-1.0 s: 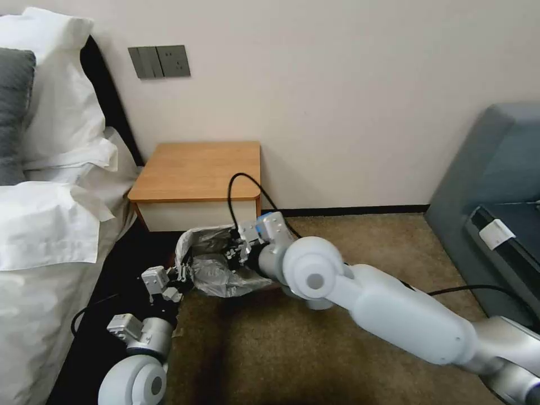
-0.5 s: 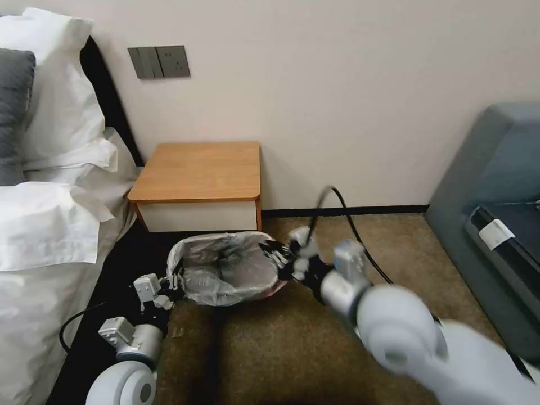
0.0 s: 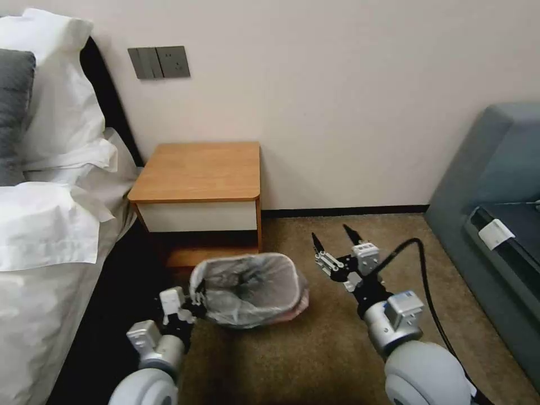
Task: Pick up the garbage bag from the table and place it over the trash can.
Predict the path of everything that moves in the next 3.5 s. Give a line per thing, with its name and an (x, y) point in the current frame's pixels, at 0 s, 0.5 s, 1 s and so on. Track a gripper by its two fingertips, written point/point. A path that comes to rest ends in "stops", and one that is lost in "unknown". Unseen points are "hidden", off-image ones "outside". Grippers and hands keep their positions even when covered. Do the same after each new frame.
green trash can: (246, 291) (259, 309) (263, 317) stops
translucent gray garbage bag: (248, 289) (261, 307) (266, 313) stops
robot's left gripper: (201, 281)/(204, 280) (218, 301)/(221, 300) (220, 307)/(222, 307) (208, 308)/(228, 303) (198, 301)/(232, 293) (162, 267)/(203, 263) (146, 280)/(192, 276) (139, 300)/(185, 295)
robot's right gripper: (346, 228)/(315, 236) (365, 227)/(319, 235) (368, 228)/(322, 235) (372, 227)/(326, 233) (369, 230)/(323, 235) (389, 256)/(343, 262) (397, 299)/(348, 299) (428, 301)/(375, 299)

